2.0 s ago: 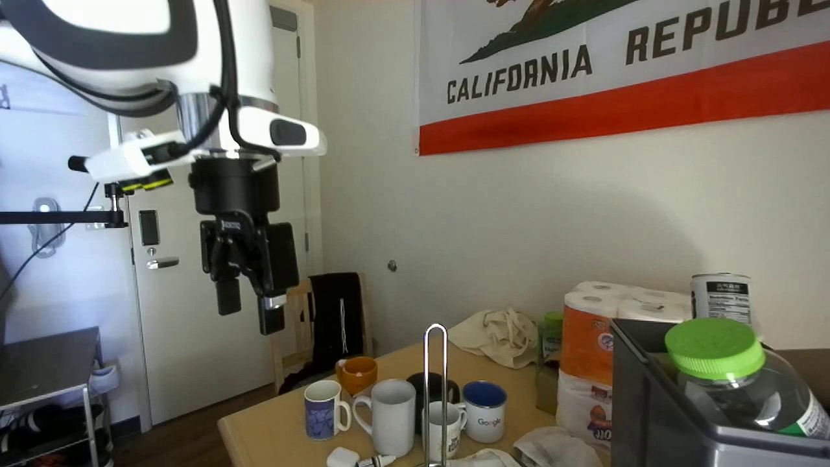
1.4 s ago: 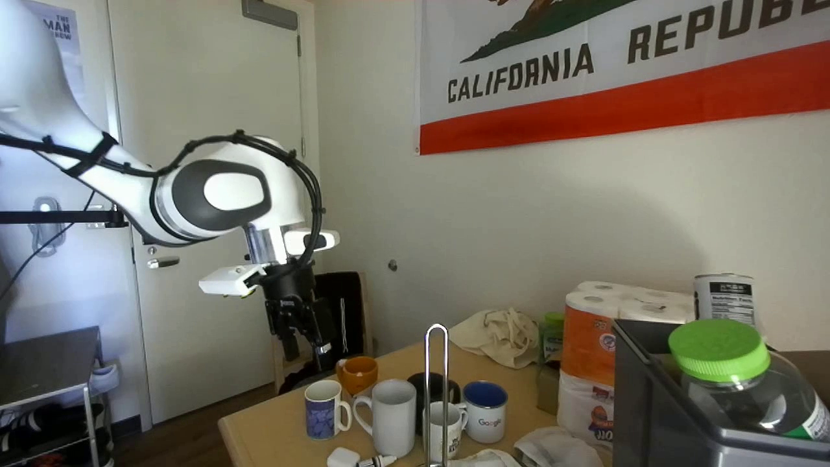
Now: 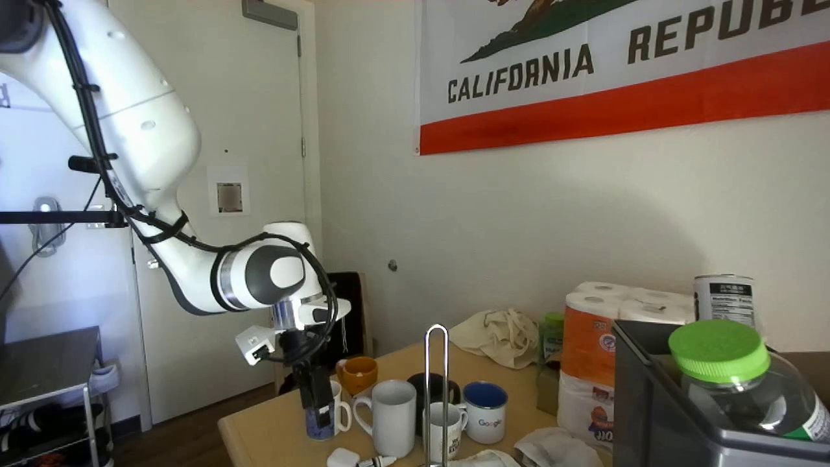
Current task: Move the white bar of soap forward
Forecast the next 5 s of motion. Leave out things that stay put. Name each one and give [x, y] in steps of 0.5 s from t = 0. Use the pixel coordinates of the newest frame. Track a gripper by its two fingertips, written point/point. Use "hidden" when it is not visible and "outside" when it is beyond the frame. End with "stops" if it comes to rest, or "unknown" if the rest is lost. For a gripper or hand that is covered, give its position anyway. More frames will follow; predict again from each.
white bar of soap: [344, 459] [344, 459] [344, 459] [344, 459] [344, 459] [344, 459] [344, 460] [345, 460] [347, 441] [352, 408] [358, 376]
gripper: [326, 422]/[310, 405] [331, 452]/[324, 428] [334, 465]/[333, 439] outside/[338, 445] outside/[347, 443] outside/[346, 450] outside/[347, 454] outside/[349, 457] [347, 454]/[353, 440] [353, 413]/[355, 401] [359, 379]/[357, 370]

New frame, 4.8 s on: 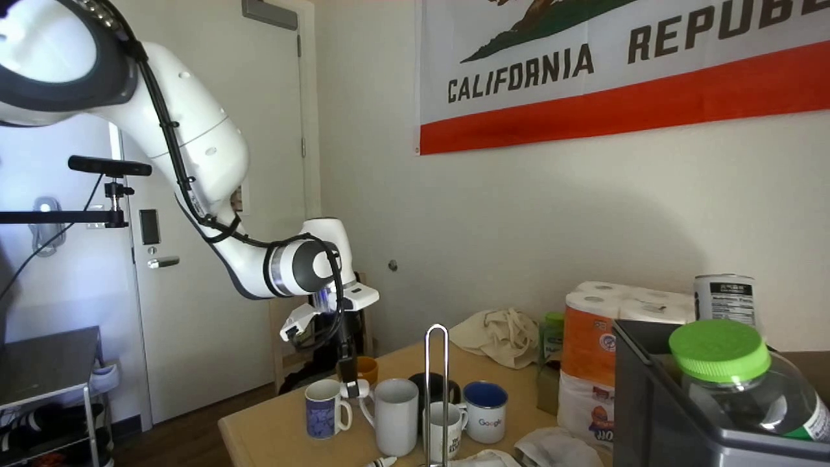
white bar of soap: [354, 388] [364, 359] [384, 352] [403, 350] [412, 360] hidden hidden hidden hidden hidden hidden
gripper: [356, 394]/[355, 383] [368, 363]/[364, 355] [388, 357]/[382, 350] [405, 353]/[400, 346] [417, 363]/[413, 354] [422, 375]/[419, 365] [424, 382]/[422, 372] [422, 388]/[420, 377] [420, 391]/[417, 374] [421, 379]/[417, 359] [422, 348]/[416, 332]

